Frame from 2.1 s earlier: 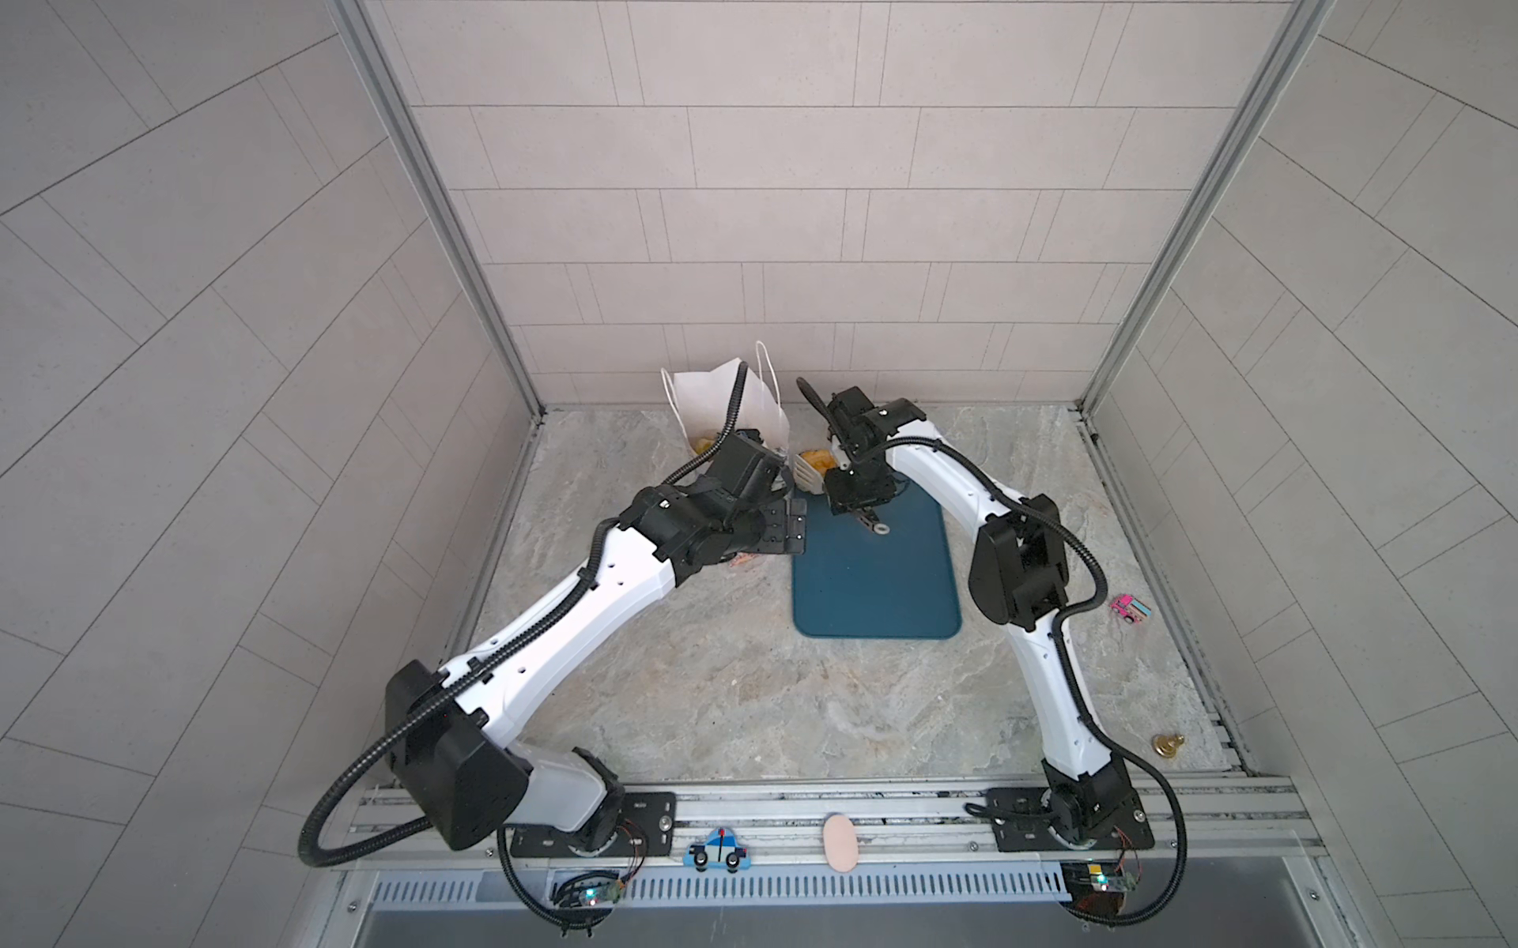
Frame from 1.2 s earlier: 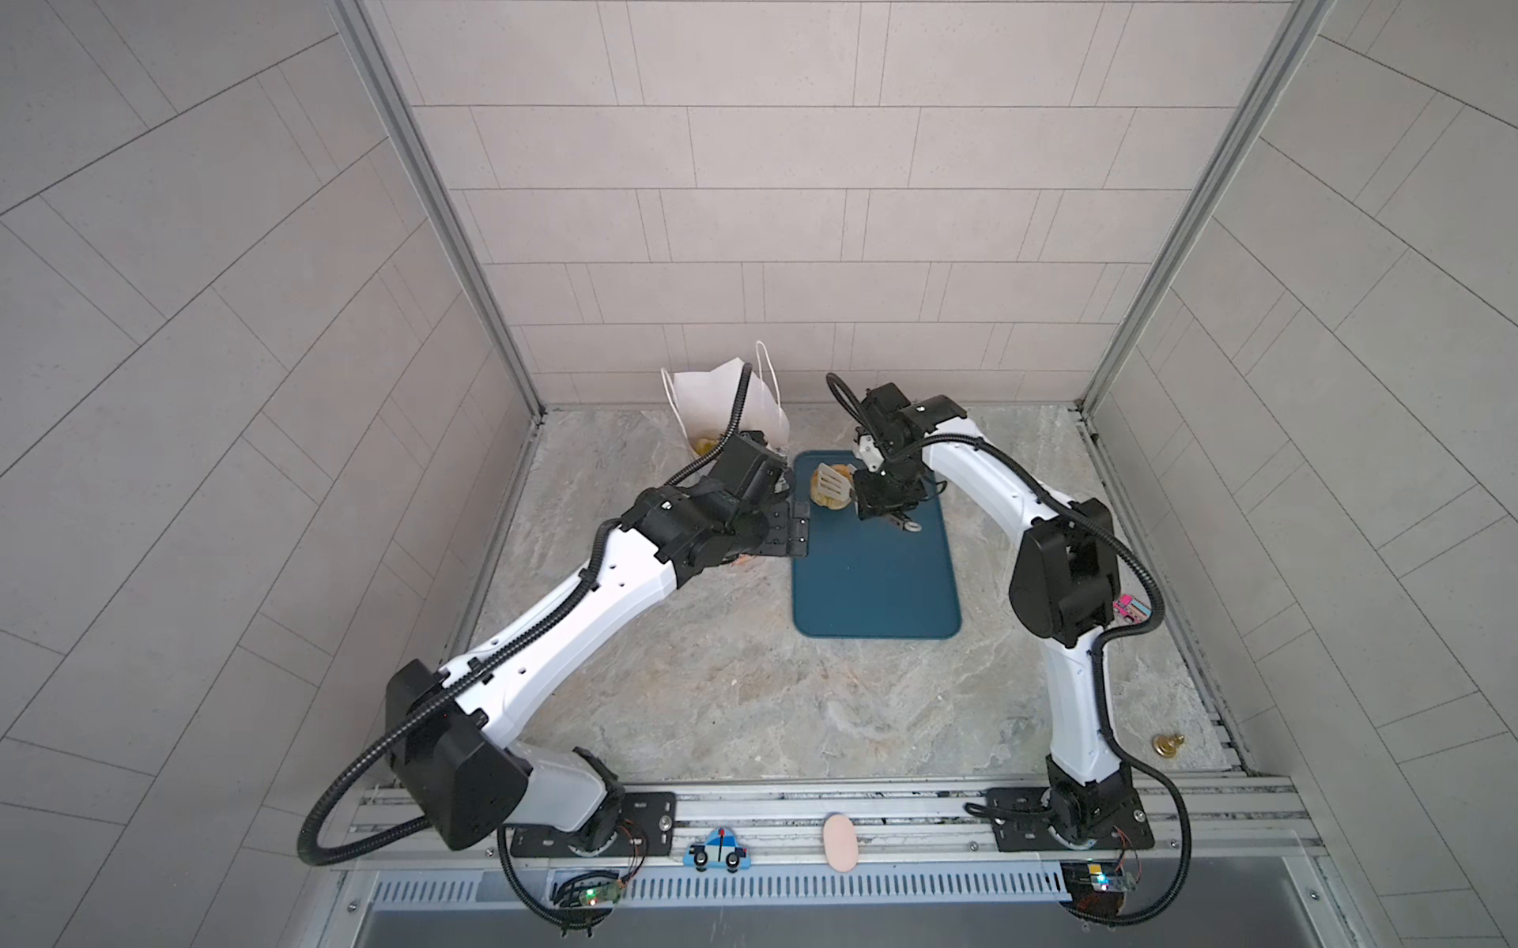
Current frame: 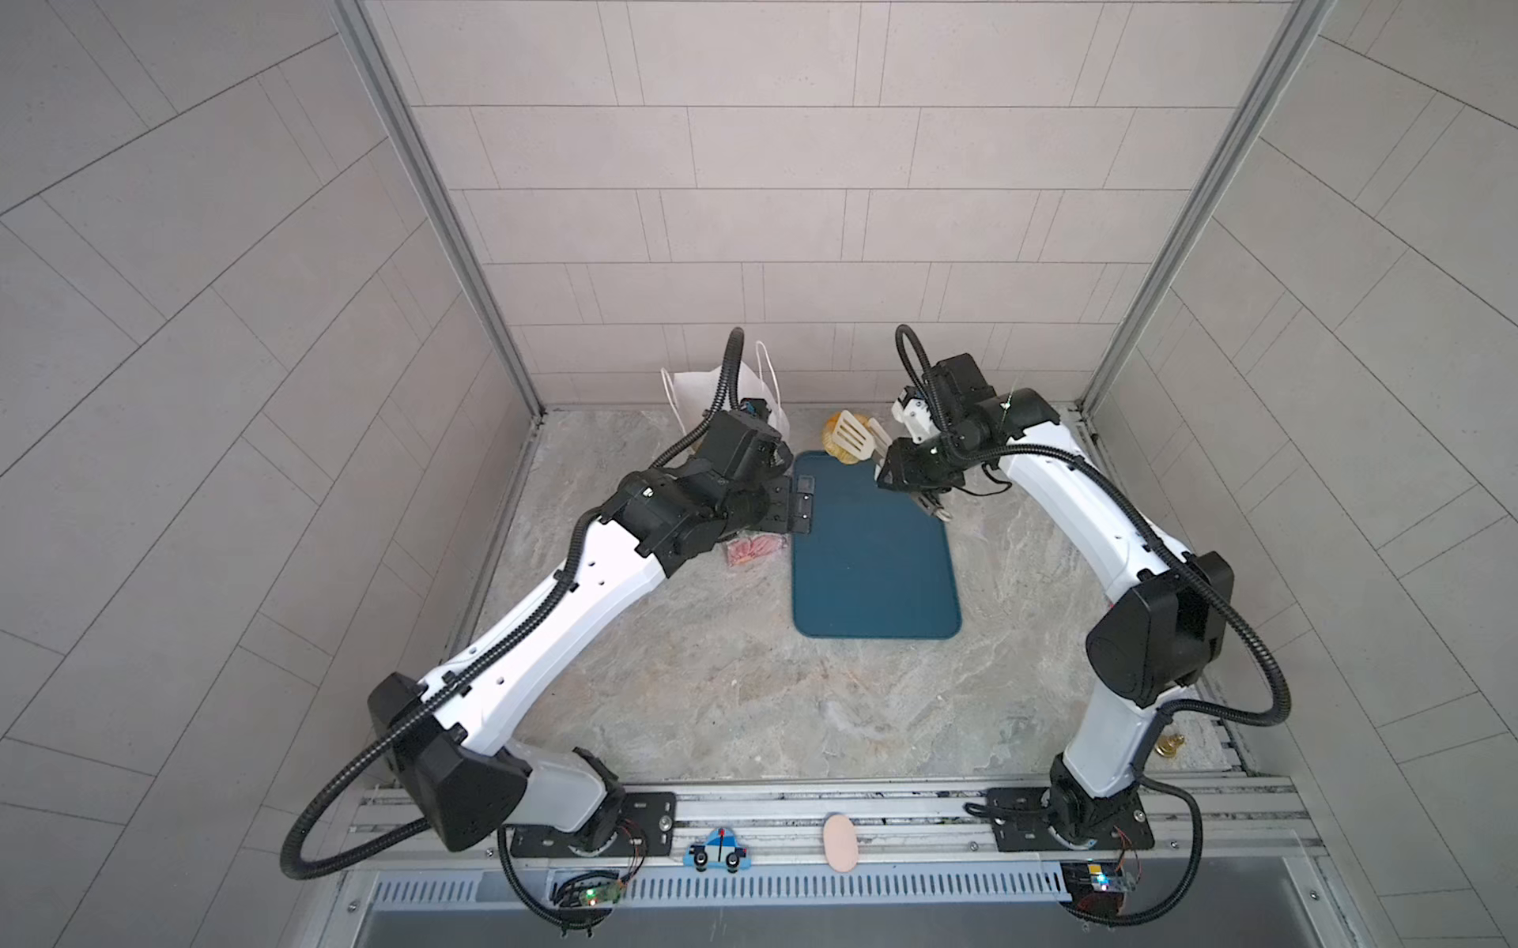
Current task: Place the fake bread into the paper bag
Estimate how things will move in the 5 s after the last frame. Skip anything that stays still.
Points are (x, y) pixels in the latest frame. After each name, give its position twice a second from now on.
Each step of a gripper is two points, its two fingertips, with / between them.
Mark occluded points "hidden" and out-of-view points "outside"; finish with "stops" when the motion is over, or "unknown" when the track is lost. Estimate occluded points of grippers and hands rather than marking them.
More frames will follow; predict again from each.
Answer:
golden fake bread: (844, 436) (834, 379) (780, 358) (737, 379) (743, 410) (745, 421) (745, 443) (745, 443) hidden hidden hidden
metal tongs with white slotted tips: (894, 469) (888, 420) (851, 412) (809, 426) (809, 443) (811, 441) (811, 431) (849, 426) (906, 461) (963, 495) (979, 512)
left gripper: (809, 483)/(806, 521) (783, 456)/(781, 496) (745, 441)/(742, 481) (721, 454)/(721, 495) (722, 467)/(722, 505) (730, 467)/(729, 505) (738, 469)/(735, 507) (766, 466)/(763, 506) (799, 474)/(794, 514) (832, 481)/(825, 521) (837, 487)/(830, 527)
right gripper: (882, 479)/(904, 465) (878, 437)/(904, 423) (837, 429)/(866, 412) (797, 447)/(823, 426) (799, 460)/(824, 440) (797, 461)/(829, 436) (797, 453)/(832, 427) (833, 446)/(868, 423) (893, 481)/(925, 466) (953, 517)/(982, 510) (967, 531)/(995, 526)

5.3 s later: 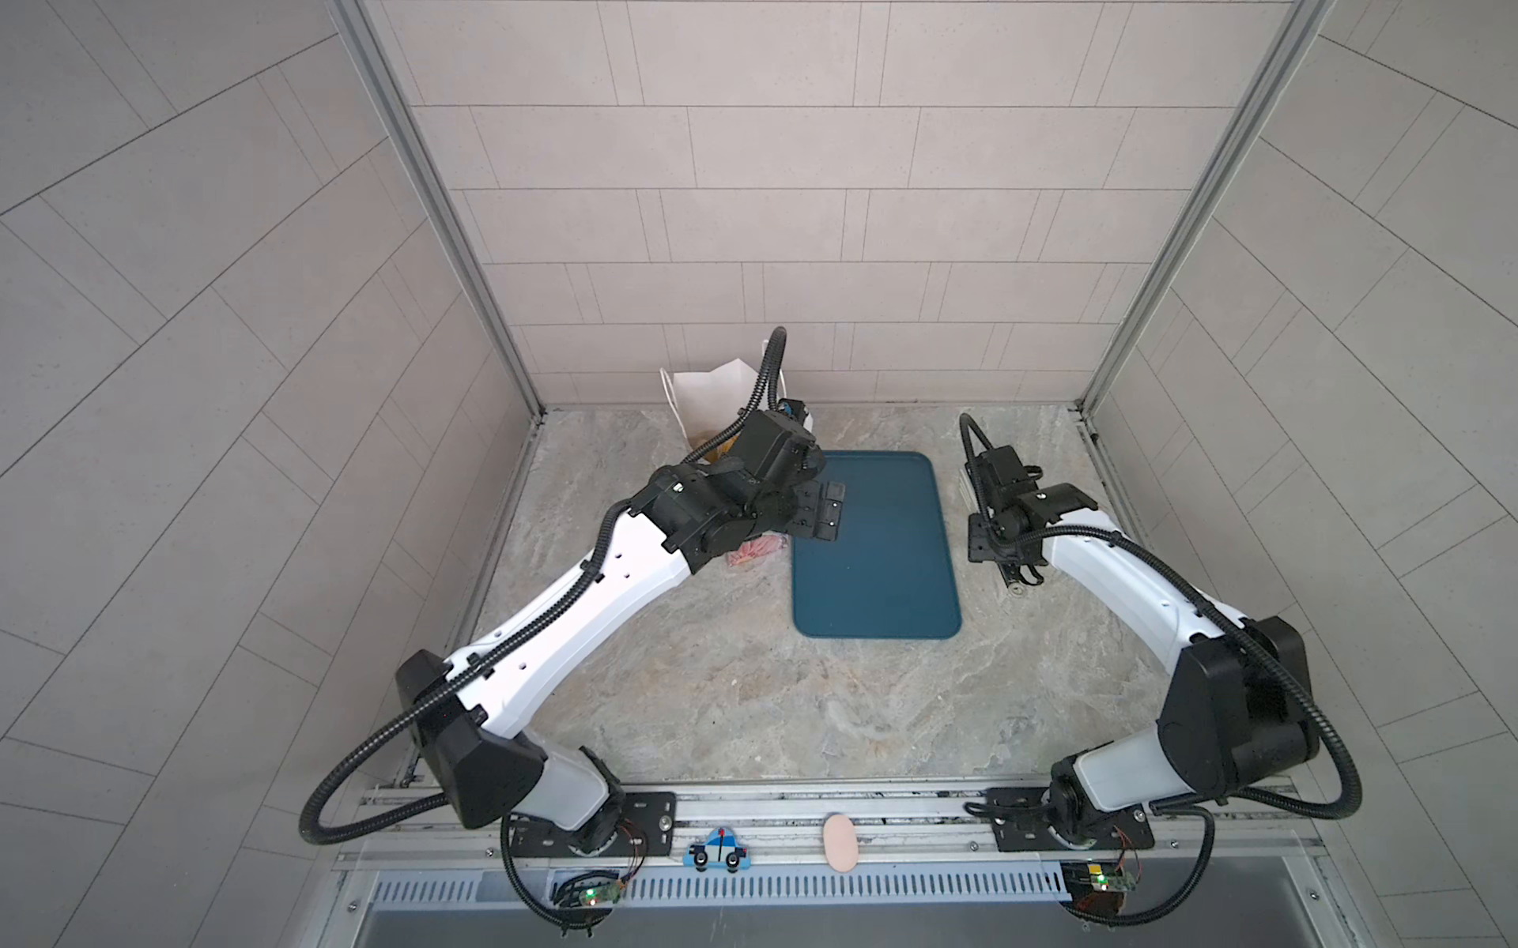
metal tongs with white slotted tips: (989, 521) (984, 526) (978, 531) (973, 538) stops
left gripper: (840, 491)/(832, 531) (840, 493)/(832, 533) (839, 495)/(832, 535) (836, 498)/(829, 538) (834, 498)/(827, 538) (825, 501)/(818, 539) (767, 515)/(762, 555) (686, 531)/(710, 556) (609, 565)/(675, 567) (581, 575)/(658, 568) (582, 558)/(655, 549)
right gripper: (975, 540)/(1003, 536) (967, 545)/(998, 541) (962, 549)/(992, 545) (960, 554)/(988, 549) (955, 557)/(991, 552) (955, 550)/(1000, 547) (972, 547)/(1016, 544) (982, 555)/(1035, 552) (979, 564)/(1048, 561) stops

